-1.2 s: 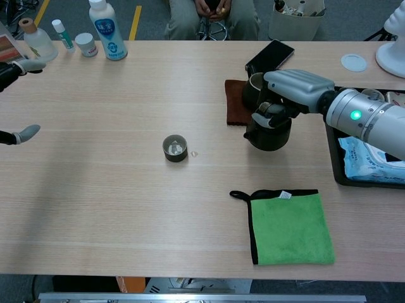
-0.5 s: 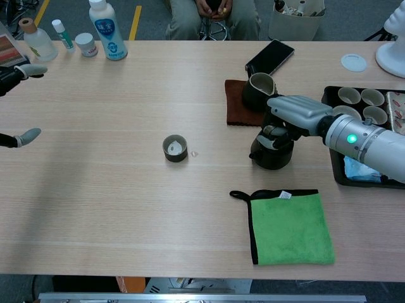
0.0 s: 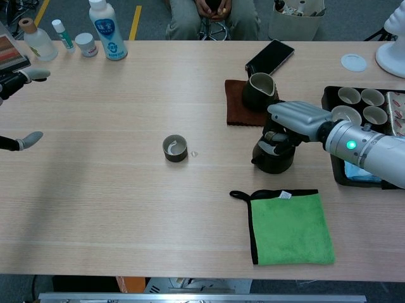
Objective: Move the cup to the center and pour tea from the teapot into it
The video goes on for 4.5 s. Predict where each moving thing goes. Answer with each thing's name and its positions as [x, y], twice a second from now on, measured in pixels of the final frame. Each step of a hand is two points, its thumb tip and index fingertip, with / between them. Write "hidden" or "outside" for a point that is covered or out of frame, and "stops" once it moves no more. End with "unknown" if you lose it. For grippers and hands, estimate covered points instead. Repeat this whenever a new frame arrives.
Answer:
left robot hand: [42, 133]/[49, 73] [44, 134]/[51, 74] [45, 134]/[53, 74] [46, 135]/[55, 76] [46, 134]/[55, 76] [45, 134]/[53, 76] [41, 131]/[49, 70] [27, 117]/[28, 52] outside outside
right robot hand: [259, 143]/[269, 140] [259, 147]/[270, 143] [259, 166]/[267, 144] [261, 166]/[268, 144] [261, 162]/[269, 145] [263, 160]/[258, 137] [270, 150]/[249, 107] [327, 109]/[307, 52] outside outside

